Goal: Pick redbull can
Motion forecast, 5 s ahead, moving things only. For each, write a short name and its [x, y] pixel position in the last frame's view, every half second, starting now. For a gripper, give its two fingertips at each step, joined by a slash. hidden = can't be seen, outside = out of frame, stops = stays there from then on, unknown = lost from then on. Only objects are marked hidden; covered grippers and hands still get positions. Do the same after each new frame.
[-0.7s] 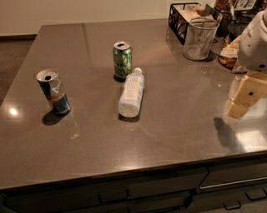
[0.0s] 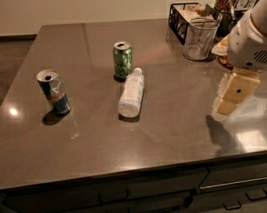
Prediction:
robot gripper: [217, 118]/[213, 51] [189, 116]/[186, 50] [161, 114]/[160, 50] [132, 113]/[133, 51] [100, 116]/[106, 55] [75, 117]/[87, 57] [60, 113]/[75, 56] [51, 110]/[67, 54] [45, 108]/[61, 54] [41, 103]/[55, 60] [43, 94]/[50, 78]

